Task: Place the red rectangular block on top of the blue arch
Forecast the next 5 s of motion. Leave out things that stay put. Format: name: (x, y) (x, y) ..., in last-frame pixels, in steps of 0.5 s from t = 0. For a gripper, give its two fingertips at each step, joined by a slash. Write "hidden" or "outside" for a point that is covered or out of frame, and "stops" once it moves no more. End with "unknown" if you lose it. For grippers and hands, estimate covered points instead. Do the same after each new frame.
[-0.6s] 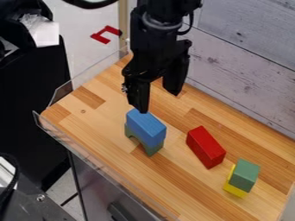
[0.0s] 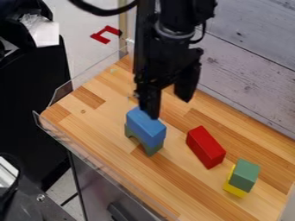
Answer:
red rectangular block: (206, 147) (206, 147) (206, 147) (206, 147) (206, 147) (204, 148) (199, 150) (189, 139) (187, 104) (174, 100) (158, 110)
black robot gripper: (153, 117)/(184, 100) (173, 125)/(204, 109) (192, 133)/(223, 118) (202, 141)/(232, 126) (200, 149)/(227, 136) (197, 164)/(222, 149) (194, 169)/(216, 155) (186, 159)/(208, 143) (184, 127)/(208, 109) (171, 122)/(195, 103) (154, 129)/(177, 112)

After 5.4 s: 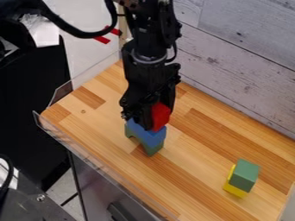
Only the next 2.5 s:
black robot gripper: (146, 129)/(168, 113) (145, 132)/(167, 115) (143, 135)/(168, 116) (139, 126)/(165, 106) (131, 109)/(158, 88) (152, 102)/(187, 81)

